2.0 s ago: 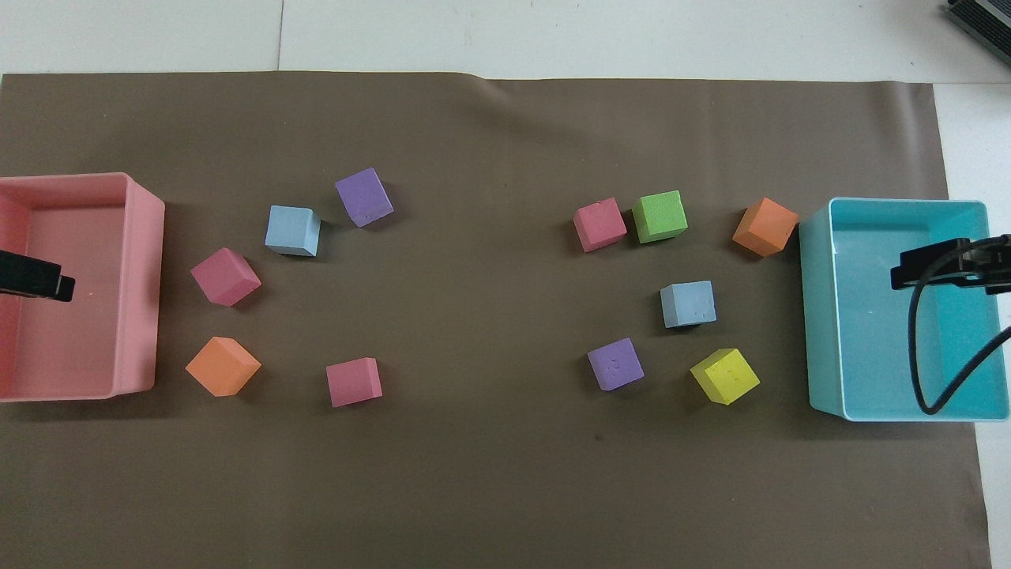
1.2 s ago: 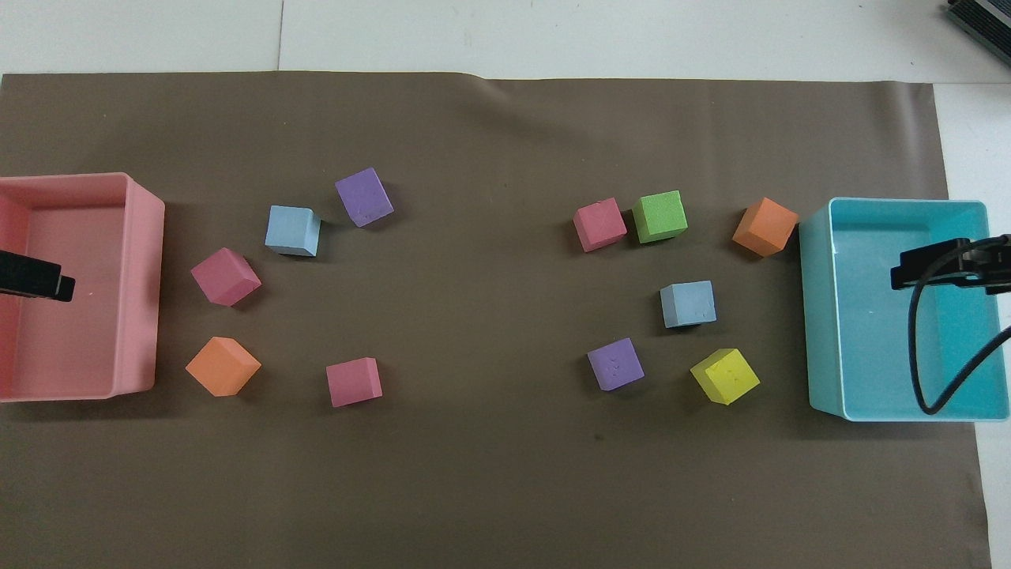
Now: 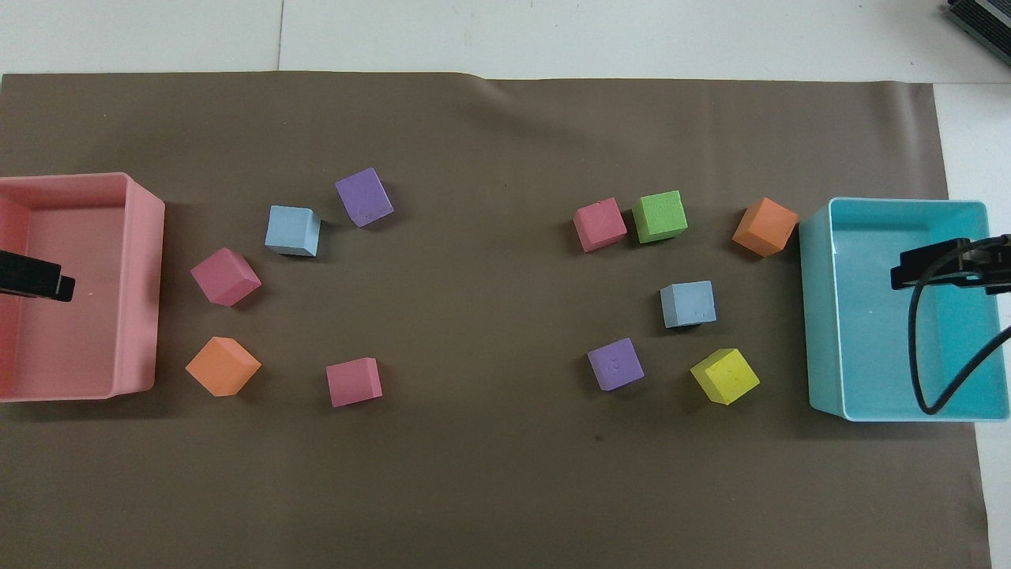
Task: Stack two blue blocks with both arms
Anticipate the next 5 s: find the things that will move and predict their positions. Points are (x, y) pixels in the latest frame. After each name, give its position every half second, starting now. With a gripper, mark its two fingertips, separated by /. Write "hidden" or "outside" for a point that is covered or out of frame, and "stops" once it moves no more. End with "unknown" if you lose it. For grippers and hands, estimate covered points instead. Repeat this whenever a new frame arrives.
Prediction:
right gripper: (893, 278)/(957, 272) (893, 278)/(957, 272) (893, 278)/(957, 272) (893, 278)/(957, 272) (892, 278)/(958, 272) (883, 280)/(964, 272) (732, 256)/(809, 248) (666, 273)/(733, 265) (659, 298)/(719, 290) (665, 305)/(709, 300) (667, 293)/(710, 288)

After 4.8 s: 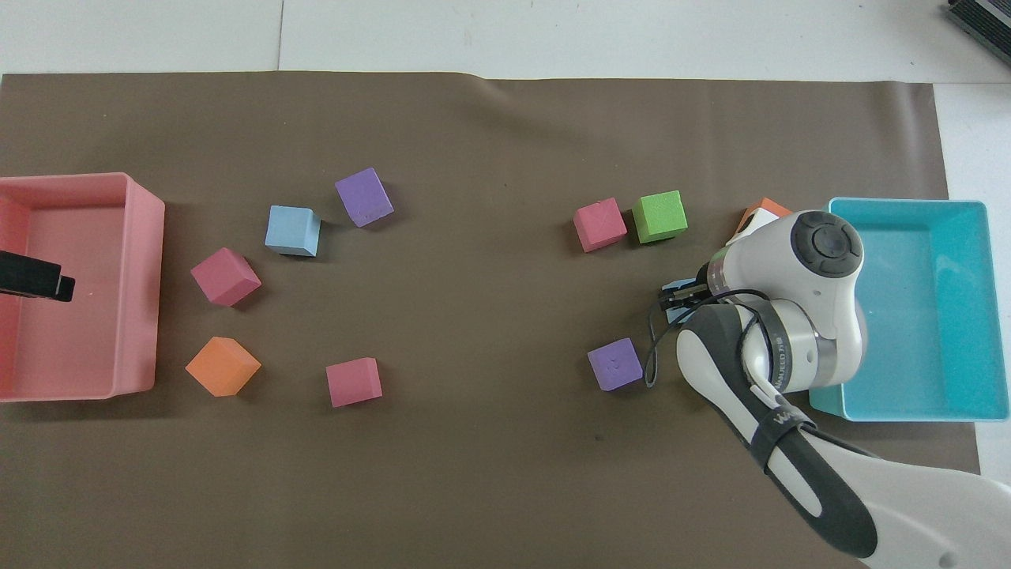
light blue block: (687, 300) (693, 279) (617, 271) (539, 280) (499, 290) (498, 299) stops
left gripper: (74, 289)/(16, 283) (74, 289)/(16, 283) (74, 289)/(16, 283) (74, 289)/(16, 283) (74, 289)/(16, 283) (82, 290)/(7, 282) (84, 291)/(5, 281) (84, 290)/(5, 281) (102, 267)/(20, 257) (162, 232)/(81, 221) (244, 213)/(172, 205)
right gripper: (665, 302)/(708, 297) (669, 279)/(713, 274) (595, 271)/(641, 269) (517, 280)/(562, 279) (478, 290)/(521, 290) (471, 297)/(525, 297) (476, 272)/(542, 272) (537, 244)/(613, 244) (576, 245)/(643, 246) (586, 266)/(635, 266) (572, 289)/(603, 286)

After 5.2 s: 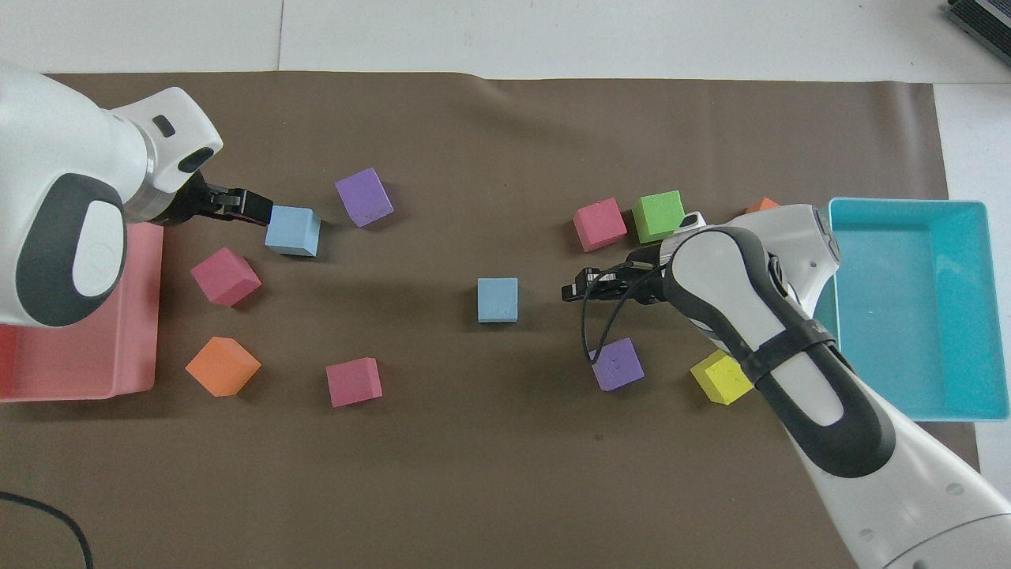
light blue block: (292, 231) (292, 231) (292, 231) (292, 231) (292, 231) (289, 230) (292, 233) (374, 254) (439, 272) hidden hidden
left gripper: (272, 213)/(204, 205) (315, 222)/(250, 214) (322, 229)/(259, 221) (324, 230)/(263, 223) (324, 235)/(267, 229) (311, 234)/(269, 229) (314, 235)/(271, 231) (398, 254)/(352, 254) (476, 275)/(431, 277) (512, 286)/(468, 287) (518, 293)/(475, 293)
right gripper: (562, 294)/(588, 291) (552, 295)/(572, 294) (547, 294)/(566, 294) (547, 292)/(566, 292) stops

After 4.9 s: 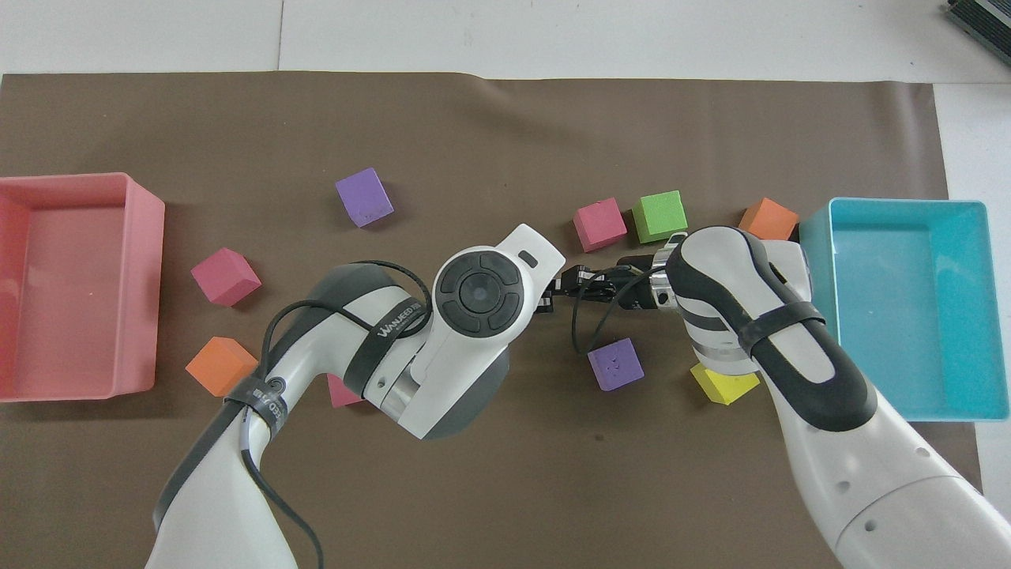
left gripper: (518, 292)/(475, 292) (518, 294)/(475, 294) (518, 295)/(475, 295) (518, 296)/(475, 296) (520, 295)/(474, 295) (528, 293)/(467, 293) (525, 281)/(456, 281) (378, 280)/(301, 277) (192, 257)/(107, 248) (119, 242)/(33, 231) (69, 236)/(2, 223)
right gripper: (542, 288)/(561, 288) (542, 288)/(561, 288) (542, 288)/(561, 288) (542, 288)/(561, 288) (542, 288)/(561, 288) (542, 288)/(561, 288) (559, 281)/(583, 280) (605, 270)/(644, 267) (682, 282)/(748, 276) (805, 272)/(883, 263) (905, 276)/(988, 267)

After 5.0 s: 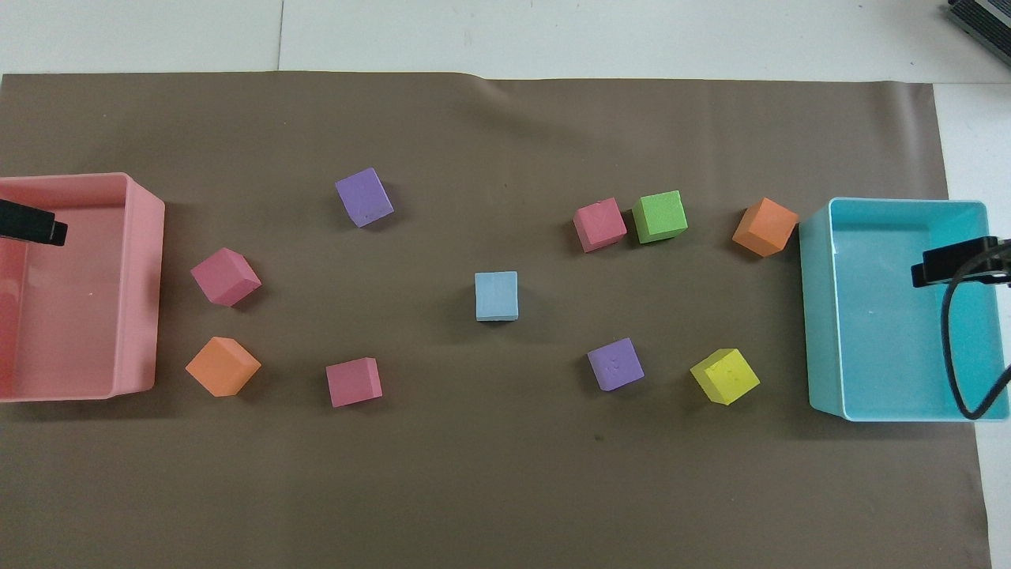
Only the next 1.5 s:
left gripper: (65, 236)/(0, 223) (69, 248)/(0, 235) (87, 267)/(8, 255) (96, 275)/(12, 264)

